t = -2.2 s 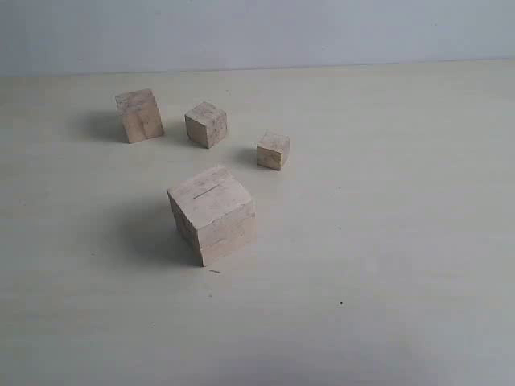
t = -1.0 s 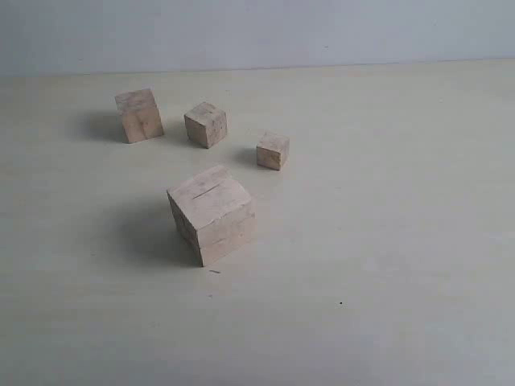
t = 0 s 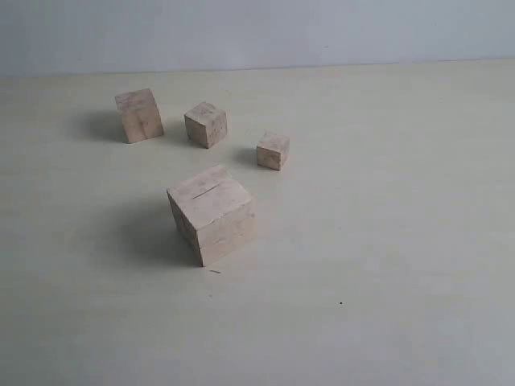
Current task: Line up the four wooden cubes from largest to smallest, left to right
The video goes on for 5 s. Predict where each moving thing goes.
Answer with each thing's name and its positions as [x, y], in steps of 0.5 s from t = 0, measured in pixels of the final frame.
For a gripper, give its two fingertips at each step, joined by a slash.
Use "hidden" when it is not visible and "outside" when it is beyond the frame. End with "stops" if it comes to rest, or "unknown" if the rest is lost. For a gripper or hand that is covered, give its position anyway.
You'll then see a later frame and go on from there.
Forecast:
largest wooden cube: [212, 214] [212, 214] [212, 214] [212, 214] [212, 214] [212, 214] [212, 215] [201, 159] [193, 140] [194, 159] [198, 173]
robot's right gripper: outside [298, 2]/[298, 2] [253, 175]/[253, 175] [155, 185]/[215, 152] [162, 201]/[236, 161] [170, 217]/[239, 177] [183, 231]/[239, 196] [138, 107]/[202, 75] [146, 155]/[214, 148] [163, 152]/[227, 148] [168, 176]/[228, 171]

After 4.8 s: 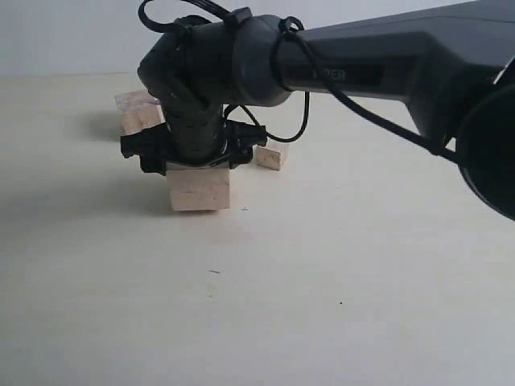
robot's right gripper: [168, 168]/[229, 164] [168, 176]/[228, 171] [160, 177]/[228, 174] [158, 180]/[227, 178] [157, 156]/[230, 155] [108, 59]/[191, 55] [101, 43]/[172, 31] [102, 37]/[168, 27] [103, 53]/[162, 38] [110, 84]/[164, 64] [115, 93]/[165, 79]

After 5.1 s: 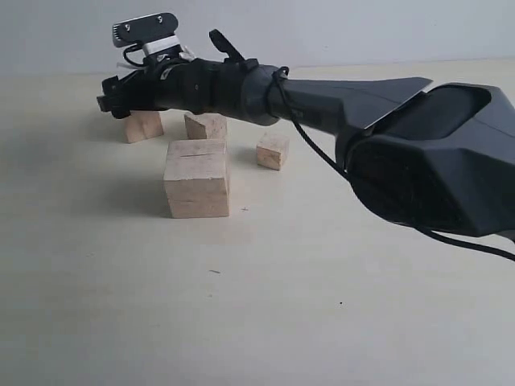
robot's right gripper: [110, 93]/[161, 79] [95, 79]/[148, 65] [98, 88]/[150, 73] [99, 92]/[151, 77] [99, 92]/[151, 77] [102, 90]/[153, 73] [105, 101]/[155, 86] [104, 115]/[155, 102] [112, 85]/[164, 78] [105, 88]/[155, 84] [105, 91]/[154, 88]

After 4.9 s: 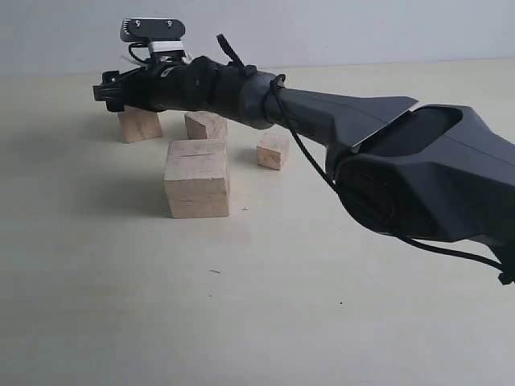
second-largest wooden cube: [138, 116] [136, 116] [136, 117] [128, 115] [121, 113] stops
robot's right gripper: [105, 90]/[155, 87] [105, 108]/[153, 104] [109, 119]/[157, 114] [131, 114]/[136, 114] [121, 86]/[122, 86] [127, 77]/[127, 77] [109, 84]/[109, 84] [113, 94]/[113, 94] [116, 93]/[117, 93] [121, 100]/[121, 100] [128, 105]/[128, 105]

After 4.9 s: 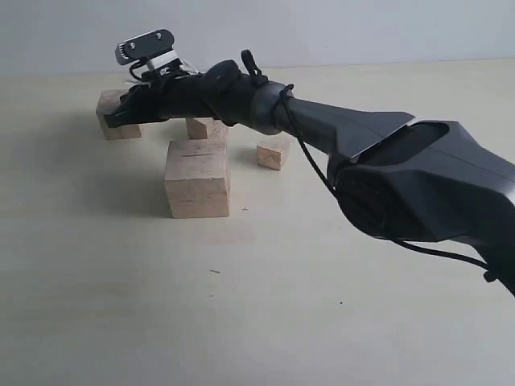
second-largest wooden cube: [120, 114] [129, 110] [130, 109] [130, 109] [130, 109] [134, 110] [146, 111] [157, 113] stops
robot's right gripper: [126, 104]/[126, 104] [149, 106]/[149, 106] [144, 52]/[145, 52] [124, 85]/[124, 85] [124, 87]/[124, 87] [129, 100]/[129, 100] [135, 105]/[135, 105] [186, 117]/[186, 117] [151, 89]/[151, 89] [163, 100]/[163, 100] [200, 111]/[200, 111]

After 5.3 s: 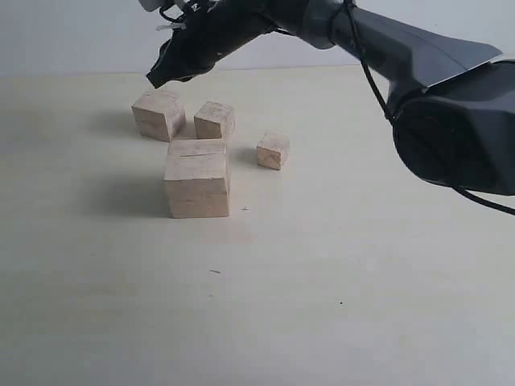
second-largest wooden cube: [159, 115] [158, 115] [158, 115] [157, 114] [157, 114] [154, 105] [149, 91] [147, 73] [157, 40] [162, 4] [159, 14]
robot's right gripper: [158, 77]/[164, 72] [131, 102]/[167, 65] [137, 116]/[170, 78] [149, 119]/[182, 84] [147, 117]/[182, 84] [143, 128]/[178, 95] [150, 117]/[174, 97] [133, 66]/[158, 43] [143, 37]/[177, 23] outside [147, 20]/[186, 12]

